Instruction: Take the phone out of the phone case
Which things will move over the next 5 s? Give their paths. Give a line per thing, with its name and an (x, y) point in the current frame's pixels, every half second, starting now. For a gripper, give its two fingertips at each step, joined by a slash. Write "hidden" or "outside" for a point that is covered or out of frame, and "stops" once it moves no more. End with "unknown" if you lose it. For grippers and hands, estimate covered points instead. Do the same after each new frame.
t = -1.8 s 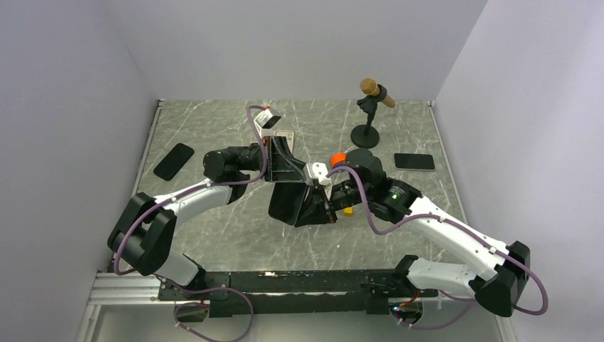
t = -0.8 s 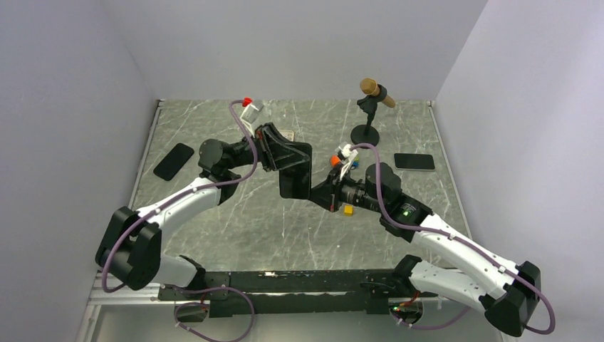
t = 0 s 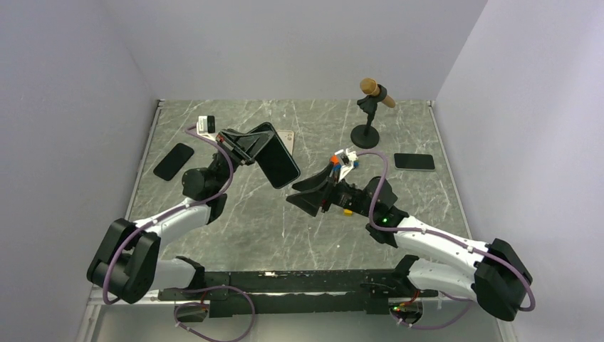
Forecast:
black phone with teal edge: (275, 156) (277, 152) (278, 151) (278, 151) (276, 150) (275, 153) (276, 157) (264, 160) (263, 170) (262, 175) (261, 177)
black phone case: (275, 156) (277, 152) (278, 151) (278, 151) (276, 150) (275, 153) (276, 157) (264, 160) (263, 170) (262, 175) (261, 177)
robot's left gripper: (274, 131)/(273, 131) (277, 127)/(276, 127) (278, 126)/(276, 126) (279, 125)/(277, 125) (276, 123)/(274, 122) (274, 128)/(273, 128) (276, 133)/(274, 132) (266, 136)/(264, 136) (268, 149)/(266, 150) (268, 152)/(267, 153) (267, 155)/(267, 156)
robot's right gripper: (287, 196)/(292, 185) (277, 188)/(281, 179) (275, 191)/(278, 179) (275, 187)/(279, 175) (277, 178)/(277, 177) (279, 183)/(279, 182) (280, 186)/(280, 183) (298, 200)/(305, 194) (290, 188)/(291, 185) (280, 200)/(281, 196) (284, 203)/(285, 197)

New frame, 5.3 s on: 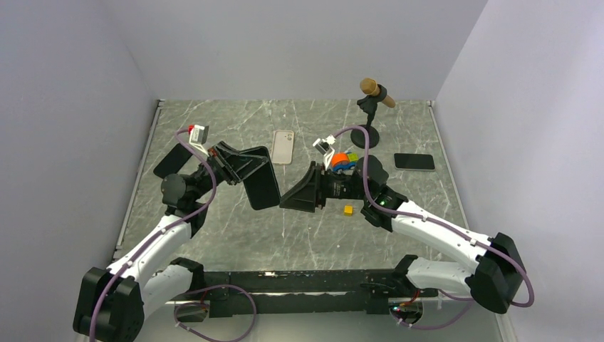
black phone with teal edge: (260, 178) (260, 178) (273, 179) (287, 170) (296, 168) (295, 172) (292, 174) (298, 174) (317, 174) stops
black phone case: (260, 178) (260, 178) (273, 179) (287, 170) (296, 168) (295, 172) (291, 171) (276, 155) (250, 147) (253, 144) (257, 144)
robot's left gripper: (268, 156)/(267, 157) (267, 156)/(267, 157) (281, 159)/(281, 160) (285, 167)/(281, 179) (282, 188)/(277, 201) (289, 198)/(288, 202) (293, 188)/(292, 192) (267, 164)/(269, 165) (244, 158)/(246, 157) (253, 155)/(255, 155) (257, 159)/(262, 158)
robot's right gripper: (280, 203)/(281, 198) (277, 204)/(279, 199) (269, 202)/(270, 200) (282, 191)/(282, 191) (295, 190)/(295, 190) (295, 193)/(294, 193) (290, 200)/(289, 200) (297, 185)/(298, 185) (315, 193)/(315, 193) stops

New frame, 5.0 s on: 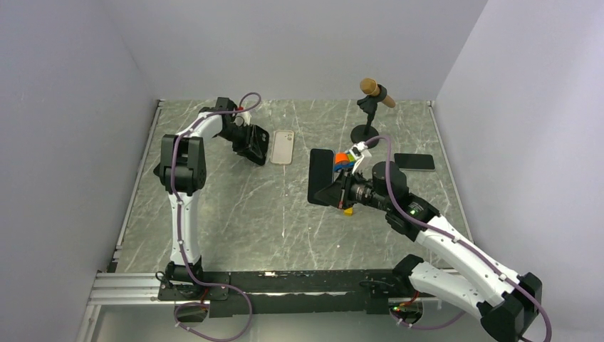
black phone with teal edge: (321, 177) (319, 175) (321, 175) (343, 173) (400, 182) (421, 186) (418, 181) stops
robot's left gripper: (257, 159)/(262, 158) (260, 152)/(262, 152) (260, 155)/(268, 151) (241, 151)/(262, 147) (251, 126)/(276, 131) (252, 129)/(274, 129) (254, 131)/(272, 126) (255, 131)/(272, 124) (253, 133)/(270, 126) (229, 132)/(253, 128) (174, 147)/(199, 140)
robot's right gripper: (316, 194)/(317, 194) (314, 194)/(315, 194) (313, 193)/(314, 193) (325, 187)/(326, 188) (393, 181)/(393, 182) (409, 185)/(409, 186) (406, 178)/(406, 181) (405, 164)/(405, 183) (399, 177)/(402, 201) (359, 175)/(378, 185) (333, 185)/(353, 183)

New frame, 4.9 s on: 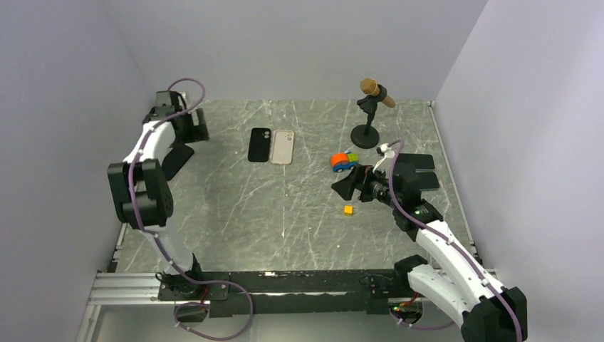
purple-edged phone in dark case: (174, 162) (174, 162) (174, 162) (187, 158) (190, 157) (190, 157) (196, 159) (217, 168) (237, 178) (258, 187) (279, 189)
robot's left gripper: (181, 145)/(206, 139) (148, 150)/(171, 139) (160, 166)/(180, 153) (183, 170)/(205, 159) (177, 163)/(199, 150) (179, 165)/(197, 148) (179, 167)/(195, 152) (185, 169)/(194, 158) (195, 181)/(205, 165) (256, 199)/(266, 180) (269, 201)/(278, 181)
robot's right gripper: (333, 185)/(352, 183) (335, 185)/(354, 181) (336, 185)/(355, 180) (336, 184)/(354, 180) (337, 183)/(356, 179) (337, 183)/(356, 179) (337, 183)/(356, 179) (338, 182)/(357, 179) (334, 184)/(354, 183) (282, 195)/(305, 191) (274, 199)/(290, 197)

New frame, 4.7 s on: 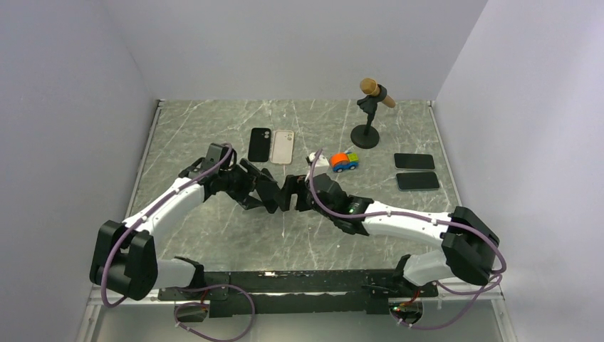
purple-edged phone in dark case: (268, 191) (288, 187) (296, 199) (295, 219) (290, 219) (287, 215) (286, 209) (287, 204) (285, 204) (278, 195) (271, 182)
robot's left gripper: (265, 201)/(275, 182) (272, 198)/(282, 179) (260, 165)/(280, 161) (285, 191)/(292, 201) (299, 219)/(299, 220) (298, 209)/(298, 210) (296, 192)/(296, 193) (293, 185)/(298, 189) (300, 194)/(301, 196) (283, 176)/(284, 177) (273, 161)/(274, 161)
robot's right gripper: (275, 196)/(297, 192) (281, 197)/(283, 196) (319, 200)/(321, 199) (307, 222)/(308, 221) (303, 227)/(304, 226) (308, 221)/(312, 211) (299, 209)/(298, 206) (293, 207)/(293, 206) (291, 211)/(291, 209) (287, 209)/(291, 201) (284, 215)/(283, 210)

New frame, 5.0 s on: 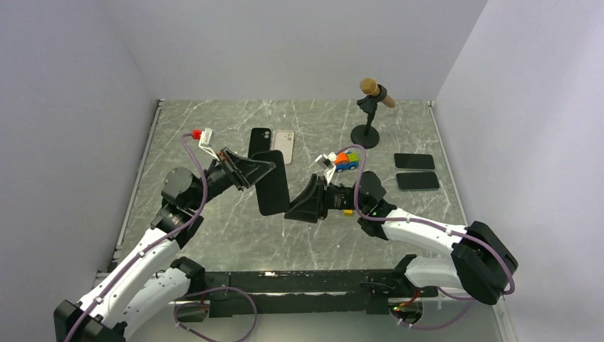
purple-edged phone in dark case: (271, 182) (273, 182) (273, 181) (268, 180) (263, 176) (265, 167) (275, 158) stops
robot's left gripper: (273, 162)/(274, 162) (277, 160)/(277, 161) (276, 161)/(277, 161) (278, 162)/(278, 162) (271, 154)/(270, 153) (267, 144)/(266, 143) (277, 134)/(276, 133) (277, 130)/(276, 129) (278, 130)/(276, 129) (273, 128)/(272, 128) (273, 128)/(271, 128)
robot's right gripper: (284, 215)/(283, 210) (284, 220)/(282, 211) (285, 216)/(283, 209) (282, 215)/(282, 214) (269, 210)/(268, 208) (277, 199)/(281, 187) (272, 203)/(281, 187) (271, 192)/(281, 178) (267, 191)/(278, 173) stops

